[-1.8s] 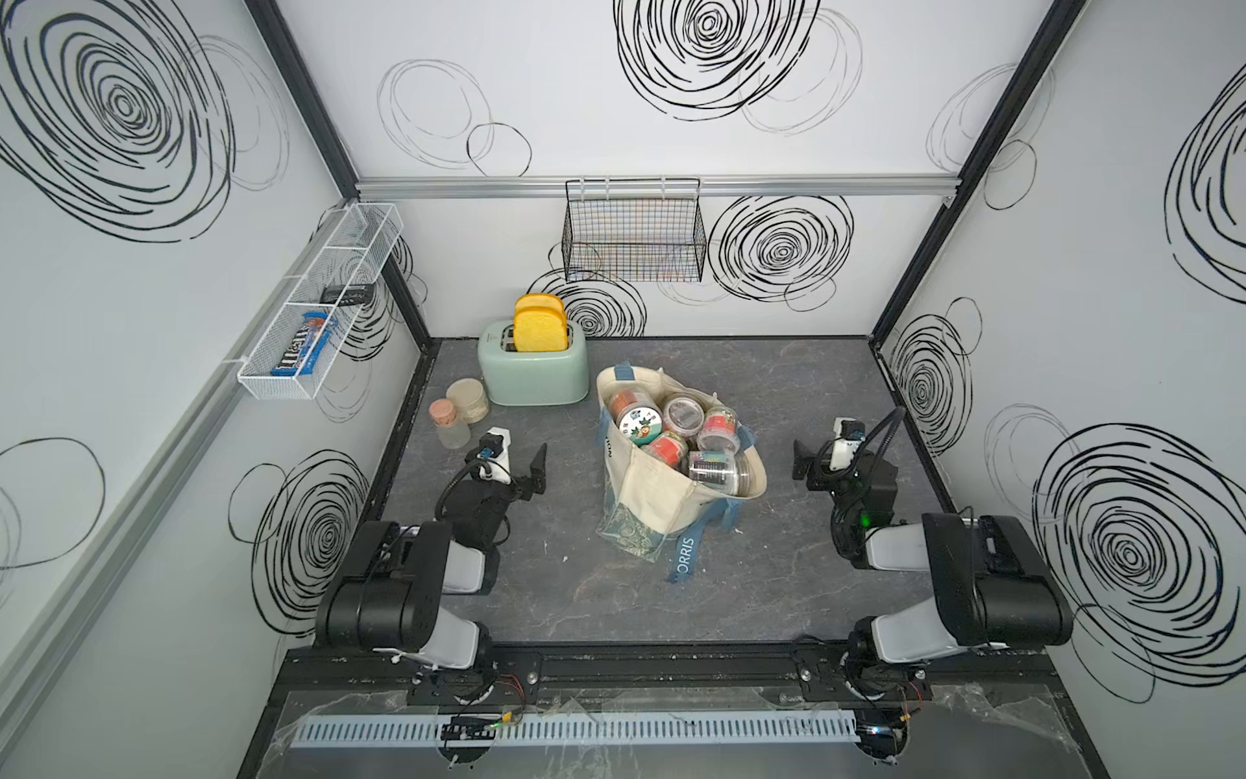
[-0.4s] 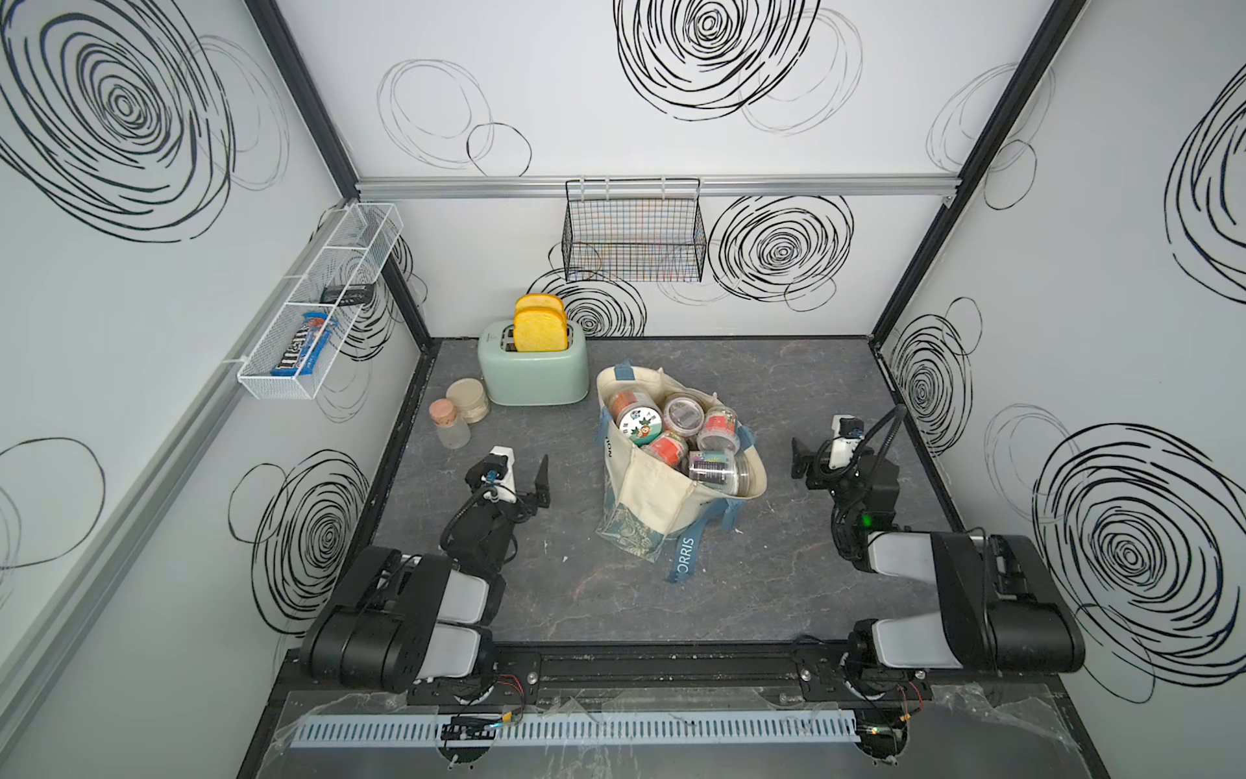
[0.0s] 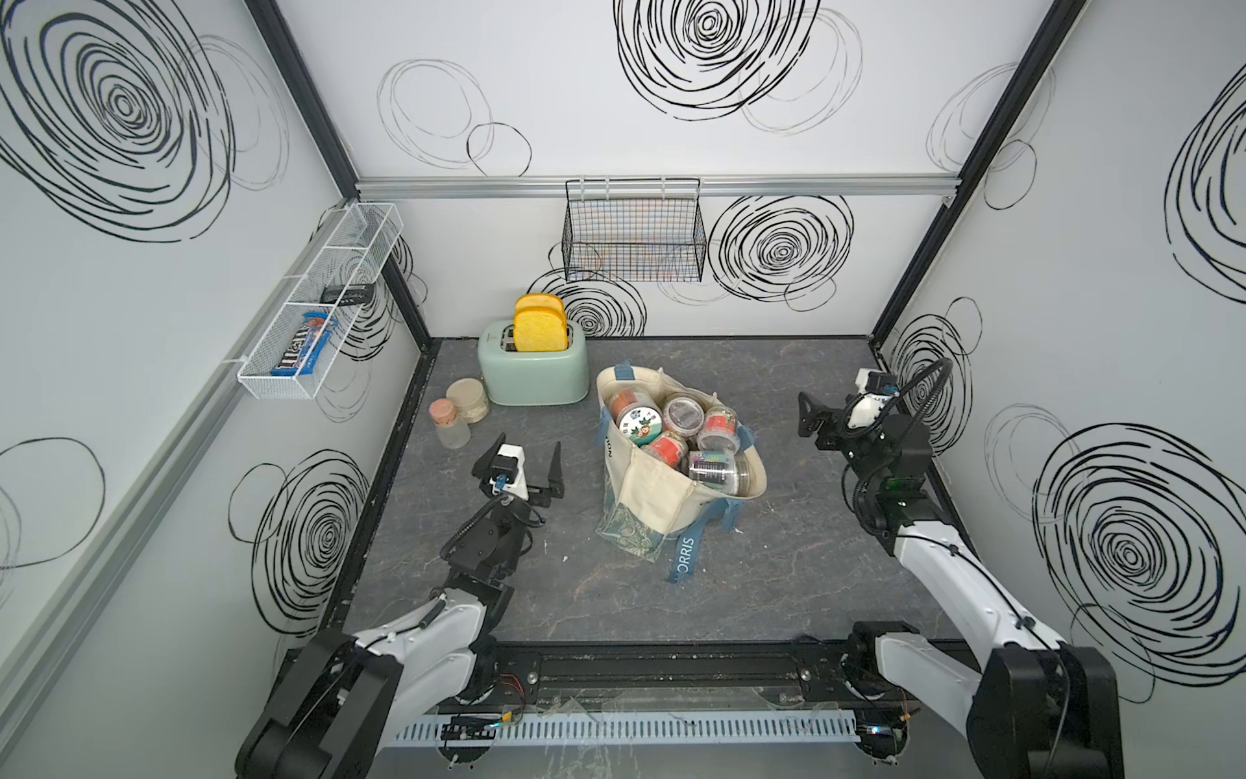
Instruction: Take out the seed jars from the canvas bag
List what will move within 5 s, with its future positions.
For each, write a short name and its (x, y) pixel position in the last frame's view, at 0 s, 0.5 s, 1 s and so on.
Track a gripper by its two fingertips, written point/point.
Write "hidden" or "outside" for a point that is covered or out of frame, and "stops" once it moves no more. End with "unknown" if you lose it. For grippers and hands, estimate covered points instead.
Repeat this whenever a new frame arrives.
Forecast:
robot's left gripper: (508, 435)/(559, 445) (526, 415)/(571, 422) (546, 451)/(581, 453) (640, 487)/(666, 499) (641, 478)/(667, 483) (660, 473)/(690, 479) (663, 466)/(698, 472) (648, 459)/(683, 463) (644, 458)/(679, 461) stops
robot's right gripper: (799, 395)/(845, 398) (810, 430)/(841, 435) (731, 490)/(745, 491) (721, 470)/(738, 473) (708, 471)/(726, 477) (709, 467)/(730, 480) (709, 463)/(728, 479) (706, 460)/(722, 477) (699, 456)/(714, 473) (693, 449)/(707, 463) (698, 448)/(708, 459)

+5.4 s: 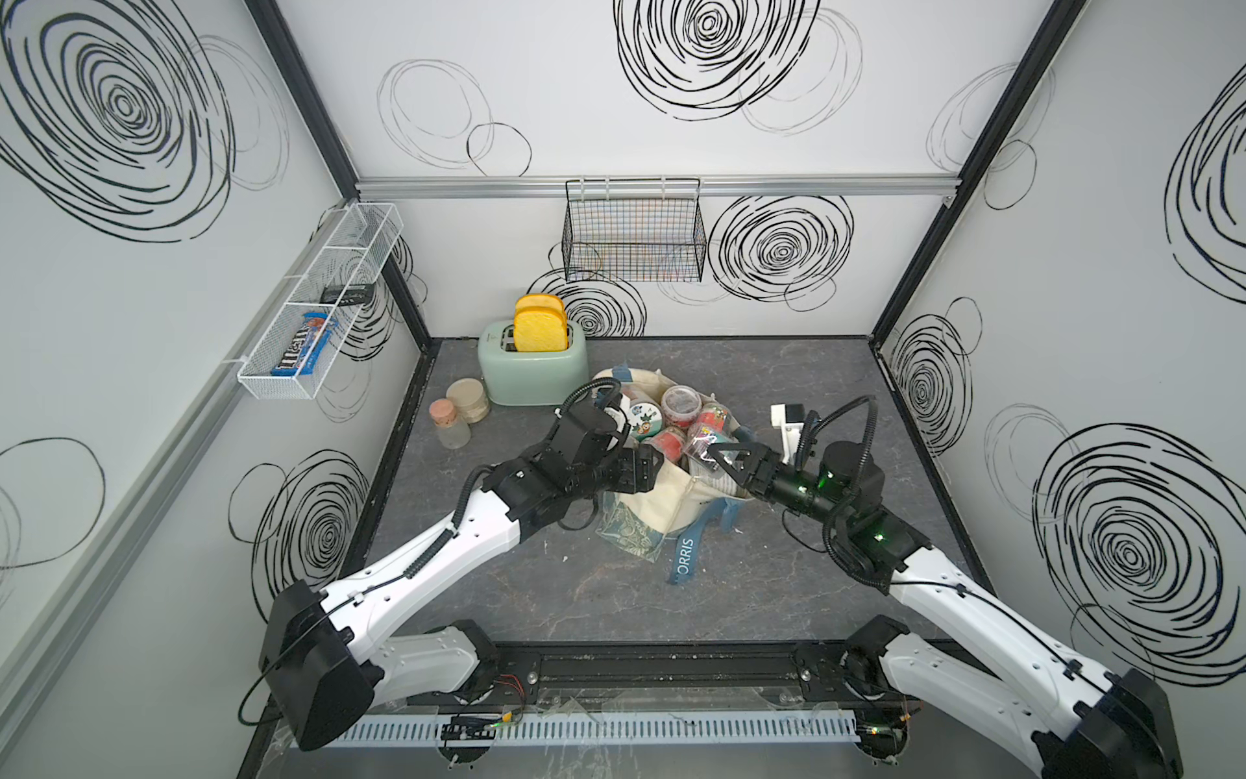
clear jar with dark seeds: (713, 452) (763, 446) (813, 441) (818, 454) (815, 464) (811, 462) (810, 458) (811, 440) (812, 430) hidden hidden
robot's left gripper: (629, 453)/(664, 456) (617, 456)/(652, 460) (601, 466)/(635, 470) (594, 472)/(627, 475) (592, 473)/(625, 476) (591, 473)/(624, 476) (588, 473)/(621, 476) (588, 475)/(622, 478) (581, 466)/(623, 469) stops
robot's right gripper: (708, 450)/(719, 459) (792, 422)/(812, 432) (816, 435)/(850, 450) (806, 460)/(844, 467) (793, 467)/(839, 465) (790, 450)/(841, 453) (812, 483)/(823, 487) (804, 460)/(815, 465) (809, 418)/(836, 430) (725, 415)/(753, 425) (701, 419)/(728, 435)

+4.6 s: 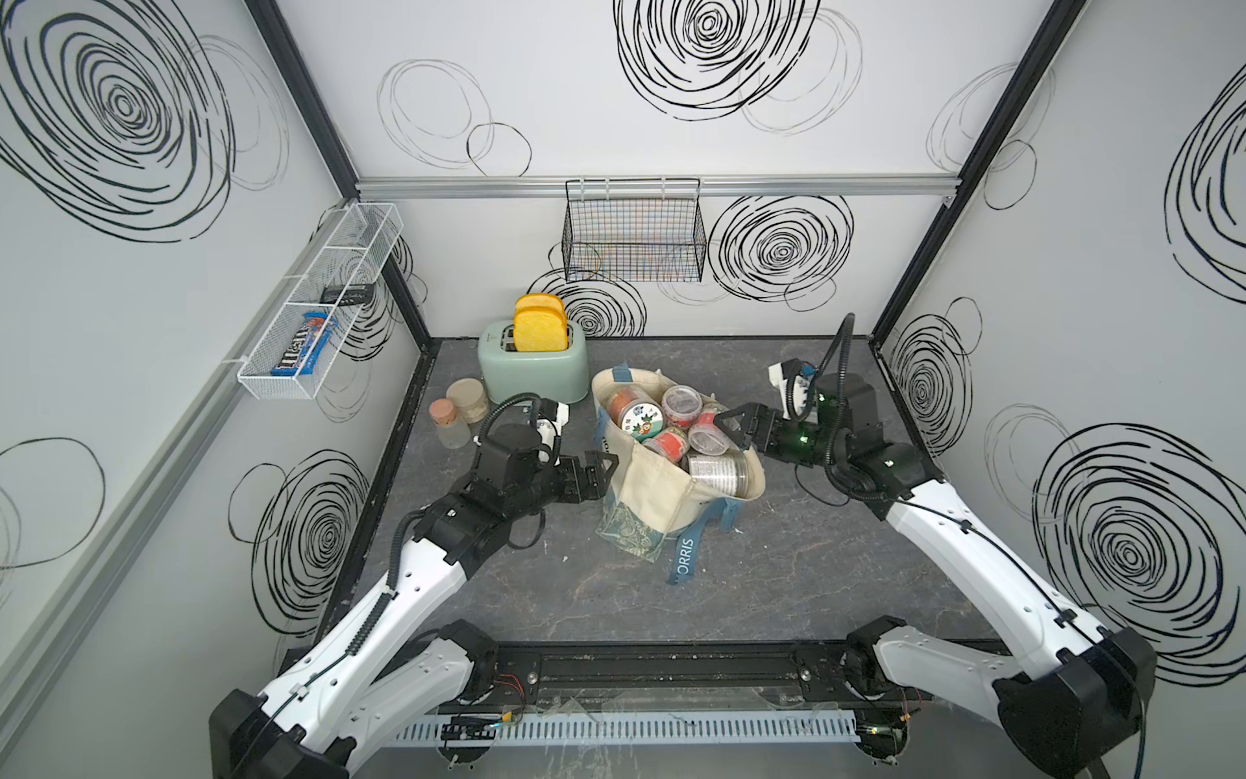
clear seed jar with red label: (711, 427) (709, 424) (706, 422) (703, 421) (706, 423) (740, 426) (800, 428) (825, 461) (828, 486) stops
robot's right gripper: (716, 418)/(743, 430) (700, 420)/(727, 436) (688, 414)/(714, 431) (683, 415)/(714, 435) (687, 417)/(715, 436) (703, 418)/(728, 435) (787, 409)/(807, 431) (821, 451)/(839, 483) (815, 479)/(826, 517) (816, 468)/(824, 513) (825, 455)/(836, 502)

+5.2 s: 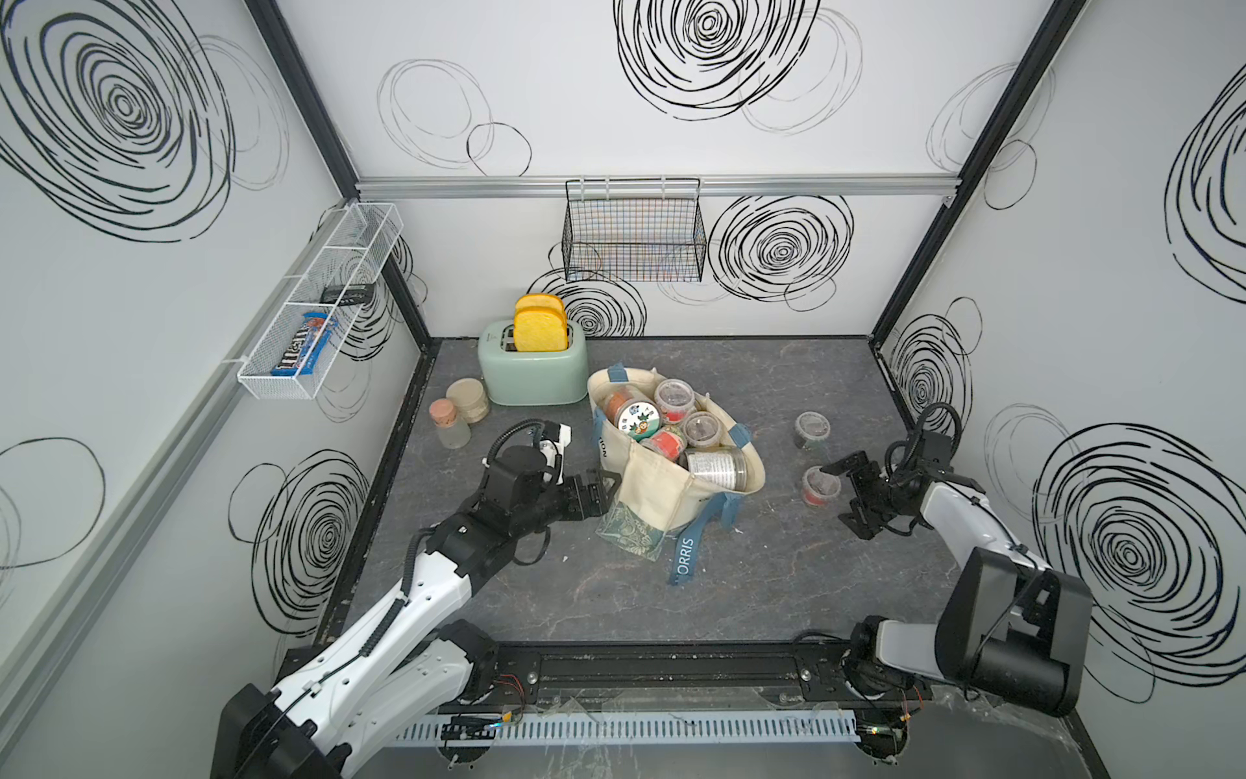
robot's left gripper: (586, 479)/(622, 478) (585, 479)/(621, 477) (584, 479)/(621, 477) (580, 471)/(616, 468) (565, 443)/(599, 434) (581, 443)/(614, 435) (582, 445)/(615, 438) (581, 447)/(614, 440) stops
robot's right gripper: (820, 469)/(838, 515) (812, 490)/(816, 494) (805, 491)/(814, 500) (769, 419)/(797, 434) (686, 410)/(719, 414) (654, 396)/(692, 398) (644, 391)/(685, 391) (647, 394)/(685, 392) (654, 375)/(691, 374) (653, 396)/(690, 395) (645, 397)/(687, 398)

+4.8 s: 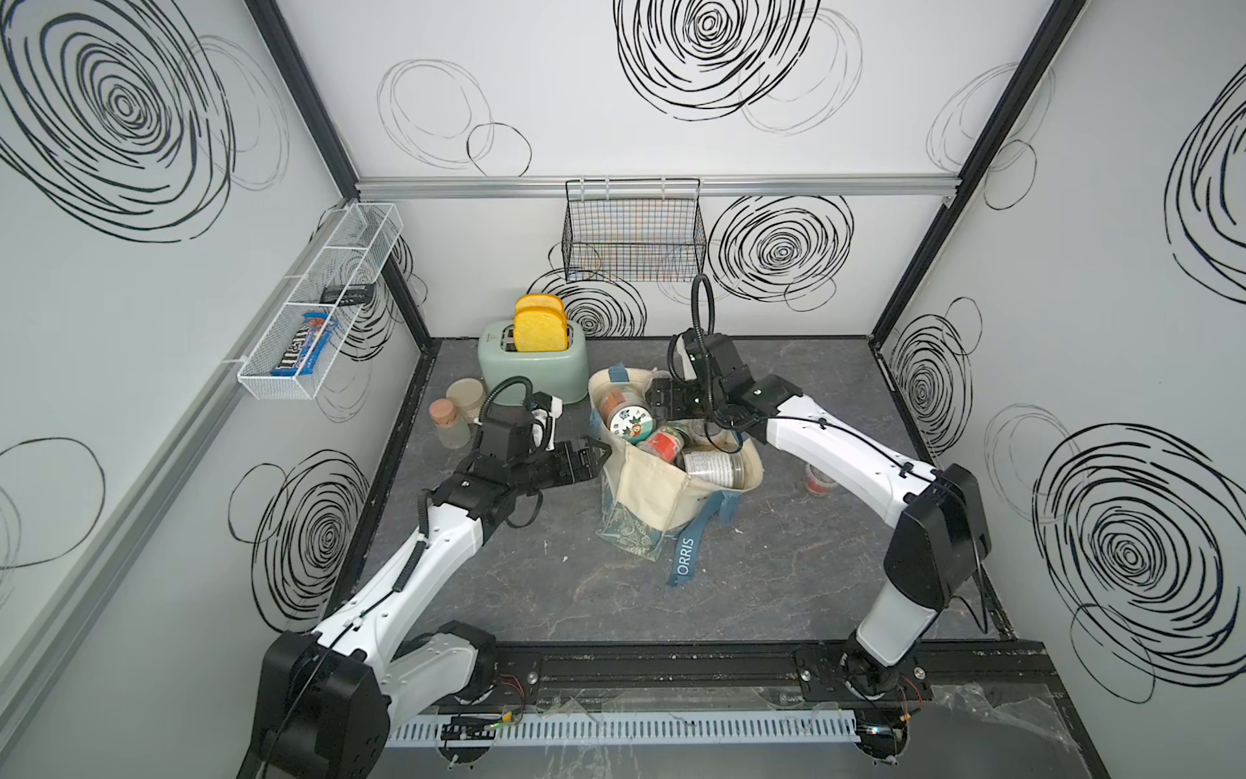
clear-lidded seed jar with red label: (668, 397) (669, 396) (688, 391) (749, 388) (782, 383) (805, 377) (829, 371) (837, 389) (843, 413) (852, 434) (862, 452)
robot's right gripper: (648, 396)/(691, 395) (650, 397)/(681, 406) (674, 381)/(695, 397) (749, 369)/(765, 388) (757, 378)/(774, 400) (718, 374)/(734, 395) (801, 347)/(813, 372) (848, 399)/(856, 426) (843, 403)/(854, 435) (855, 416)/(868, 449) (863, 430)/(867, 462)

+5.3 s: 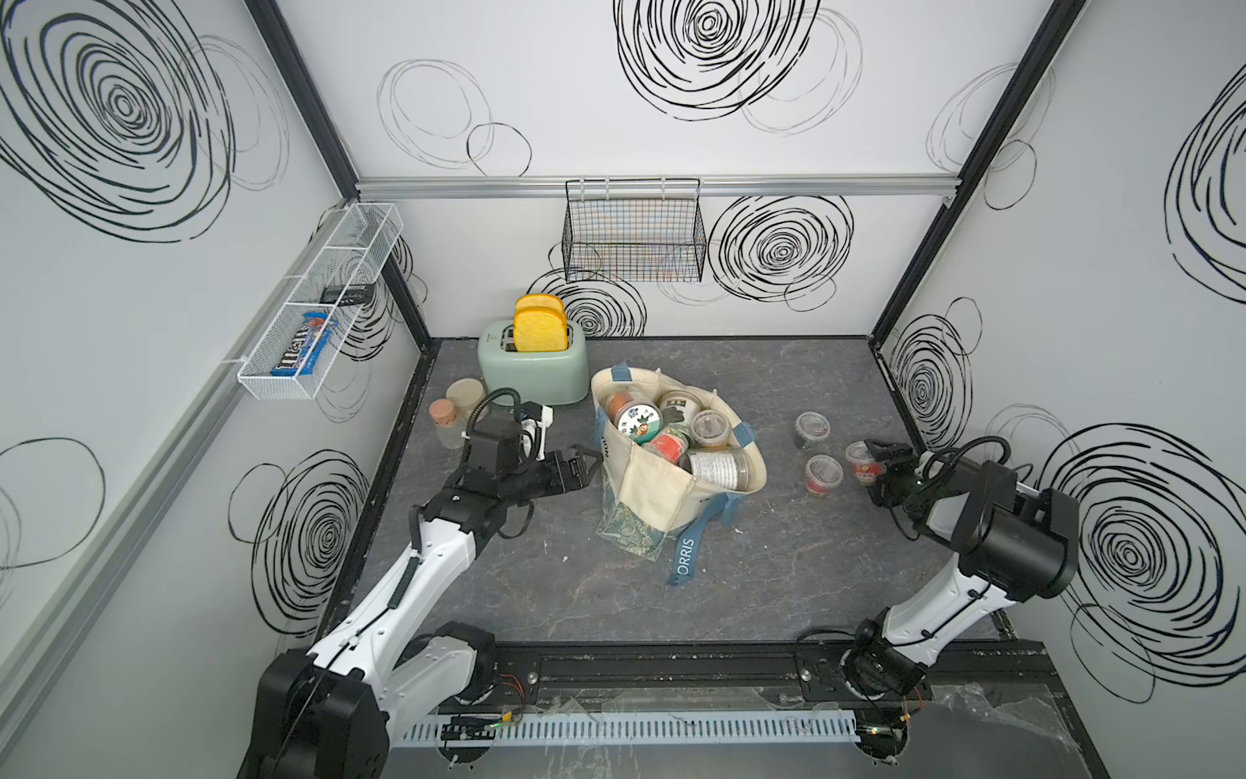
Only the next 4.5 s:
clear-lidded seed jar with red label: (862, 462) (868, 471) (880, 483) (875, 478) (866, 465) (866, 464) hidden (866, 464) (866, 464) hidden
robot's left gripper: (570, 462)/(602, 456) (570, 461)/(602, 456) (570, 461)/(602, 457) (570, 464)/(602, 459) (570, 465)/(602, 460) (572, 446)/(605, 443) (582, 432)/(611, 424) stops
robot's right gripper: (866, 441)/(863, 472) (879, 451)/(878, 487) (894, 461)/(894, 502) (883, 472)/(886, 509) (866, 454)/(870, 486) (826, 381)/(845, 408) (644, 394)/(681, 393) (609, 416)/(655, 411) (611, 413)/(654, 410) (620, 392)/(663, 390)

